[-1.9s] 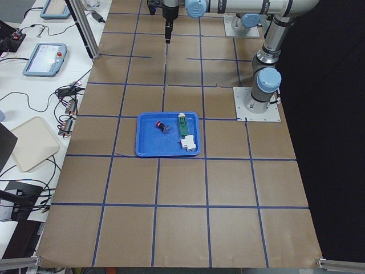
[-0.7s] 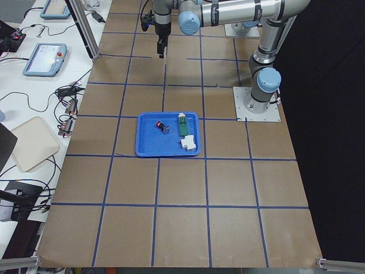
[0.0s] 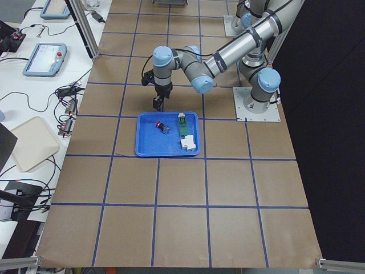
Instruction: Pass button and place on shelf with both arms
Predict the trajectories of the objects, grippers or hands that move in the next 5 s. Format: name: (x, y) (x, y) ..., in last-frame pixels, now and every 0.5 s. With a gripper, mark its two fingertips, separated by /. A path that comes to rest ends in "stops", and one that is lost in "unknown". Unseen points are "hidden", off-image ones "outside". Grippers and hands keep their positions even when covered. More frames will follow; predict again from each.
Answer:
red and black push button: (163, 127) (163, 127) (163, 127) (161, 118) (158, 107) (156, 88) (157, 60) (160, 36) (164, 12) hidden hidden
robot's left gripper: (160, 109)/(168, 98) (161, 127)/(172, 117) (161, 133)/(171, 123) (163, 133)/(169, 127) (160, 125)/(164, 122) (156, 91)/(161, 88) (158, 59)/(163, 57) (163, 29)/(168, 29) (166, 7)/(172, 7) outside outside

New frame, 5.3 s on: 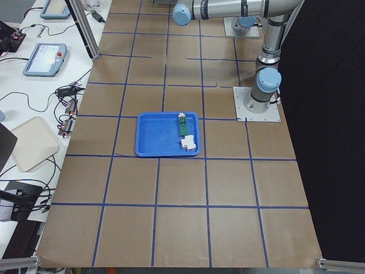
robot's left gripper: outside outside outside outside outside outside outside outside (168, 7)/(183, 3) (162, 26)/(177, 21) (163, 45)/(176, 39)

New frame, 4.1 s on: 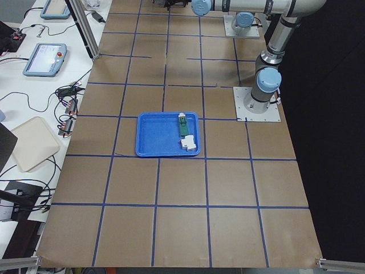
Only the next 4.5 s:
robot's left gripper: (168, 13)/(183, 9) (161, 32)/(175, 26) (162, 49)/(174, 42) (164, 53)/(172, 43) (170, 45)/(172, 34) (173, 43)/(174, 32) stops

